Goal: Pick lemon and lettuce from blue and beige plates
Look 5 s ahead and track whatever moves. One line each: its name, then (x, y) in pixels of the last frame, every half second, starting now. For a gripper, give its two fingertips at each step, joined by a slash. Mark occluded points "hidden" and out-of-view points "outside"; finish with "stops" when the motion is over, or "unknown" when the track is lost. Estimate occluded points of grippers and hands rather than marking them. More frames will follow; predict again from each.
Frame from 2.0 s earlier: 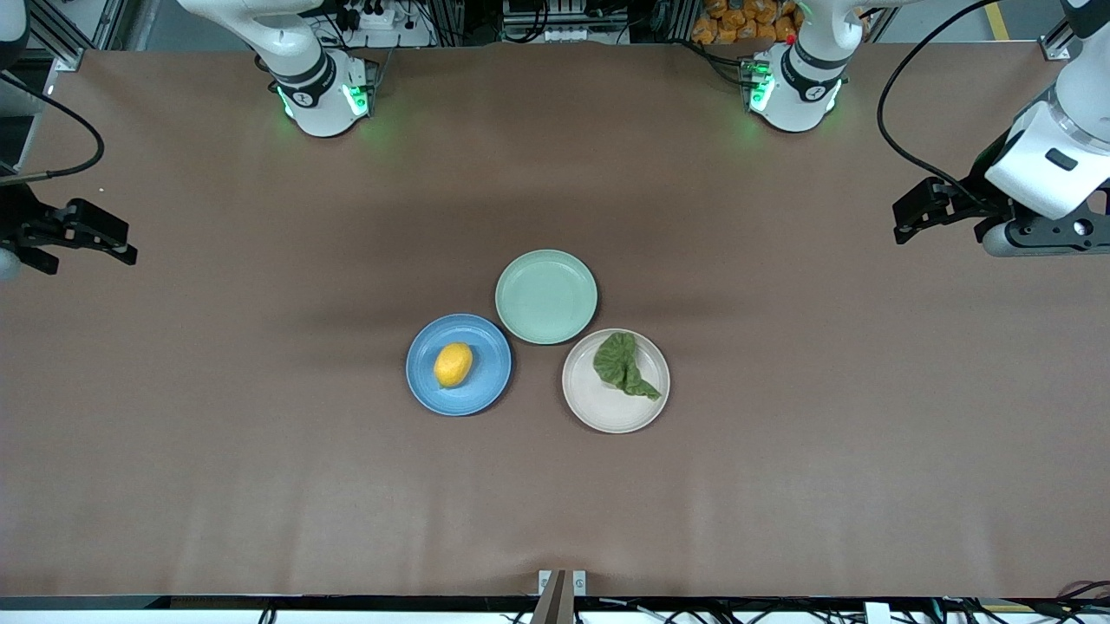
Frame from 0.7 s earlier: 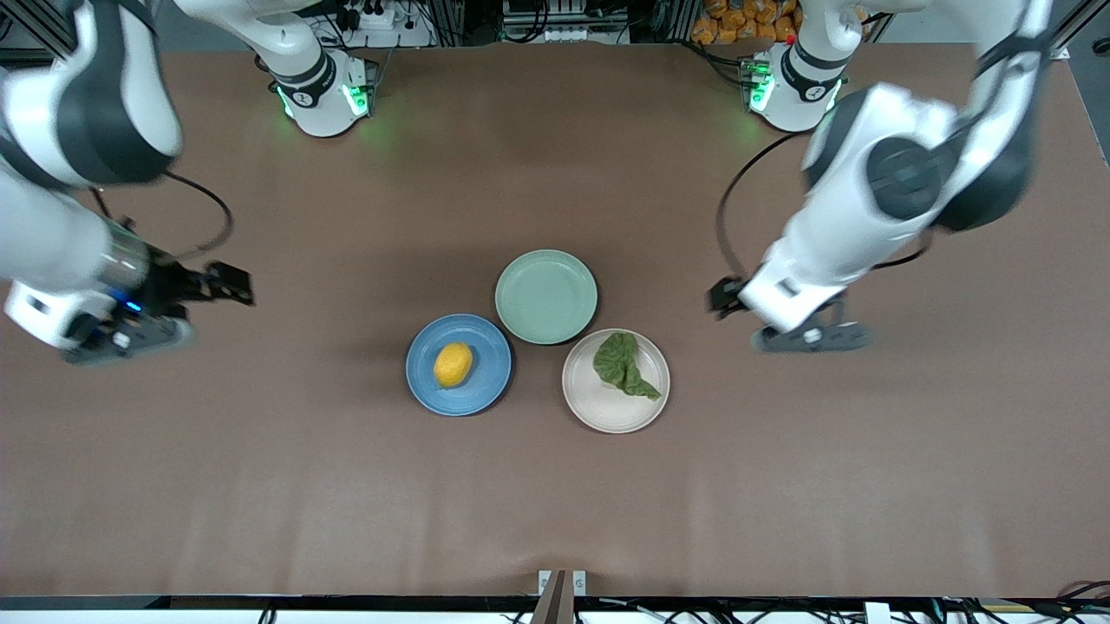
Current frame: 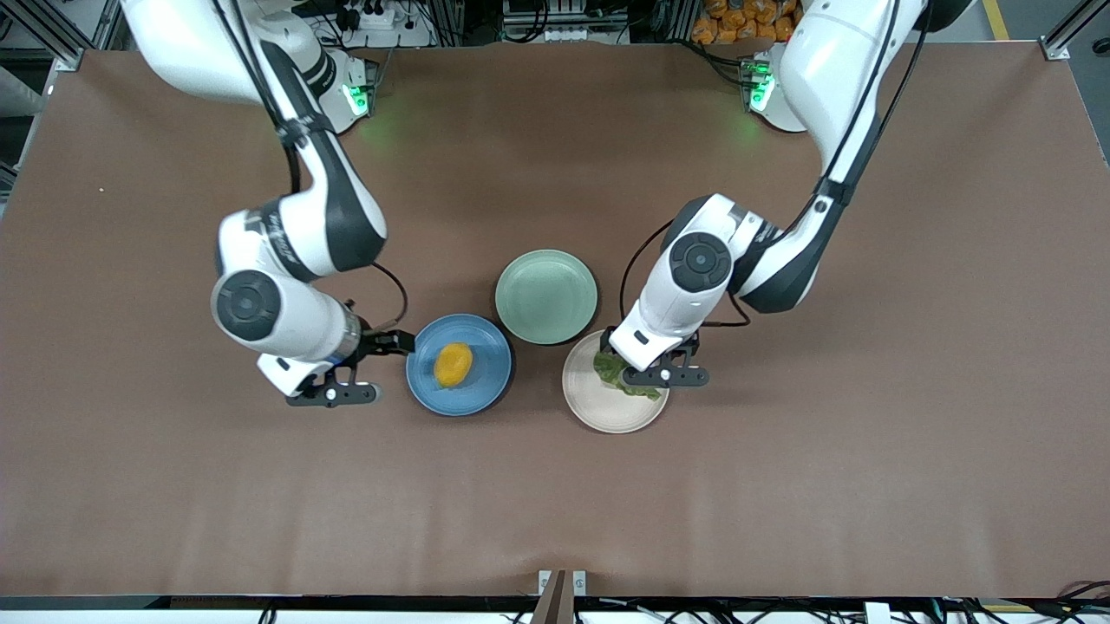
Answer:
yellow lemon: (453, 364) (453, 364) (453, 364) (453, 364) (453, 364) (453, 367) (427, 375) (338, 387) (279, 390) (254, 395) (244, 400)
green lettuce leaf: (624, 364) (624, 364) (624, 364) (626, 366) (625, 376) (693, 381) (764, 371) (794, 364) (785, 364) stops
robot's left gripper: (615, 356)/(664, 356) (602, 357)/(649, 360) (601, 356)/(640, 359) (614, 360)/(631, 361) (619, 365)/(620, 365) (684, 370)/(685, 370) (770, 362)/(772, 362) (788, 363)/(789, 363) (786, 362)/(787, 362) (768, 374)/(798, 364) (790, 364)/(841, 348)
robot's right gripper: (352, 352)/(404, 350) (387, 371)/(433, 380) (414, 364)/(459, 376) (427, 361)/(471, 374) (431, 360)/(475, 372) (444, 366)/(472, 374) (415, 374)/(444, 384) (325, 391)/(357, 396) (266, 396)/(299, 394) (241, 405)/(272, 402) (231, 402)/(274, 399)

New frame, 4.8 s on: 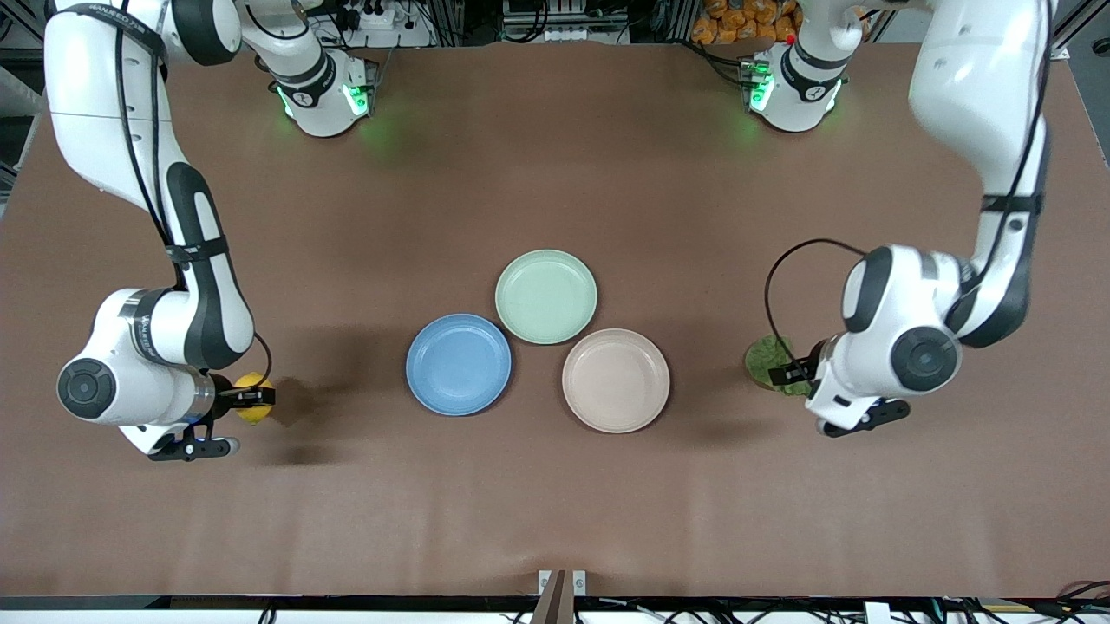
yellow lemon: (252, 397) (229, 406) stops
robot's left gripper: (780, 372)/(829, 356) (807, 344)/(864, 327) (834, 312)/(900, 300) (850, 288)/(919, 276) (882, 259)/(954, 246) (902, 238)/(974, 223) (908, 229)/(980, 213) (912, 229)/(985, 215) (912, 227)/(987, 219) (915, 233)/(990, 225) (923, 236)/(998, 227)
robot's right gripper: (236, 403)/(270, 400) (229, 397)/(275, 394) (224, 359)/(270, 356) (187, 327)/(237, 322) (106, 288)/(169, 279) (52, 266)/(124, 258) (35, 249)/(111, 240) (33, 249)/(109, 240) (34, 247)/(110, 238) stops

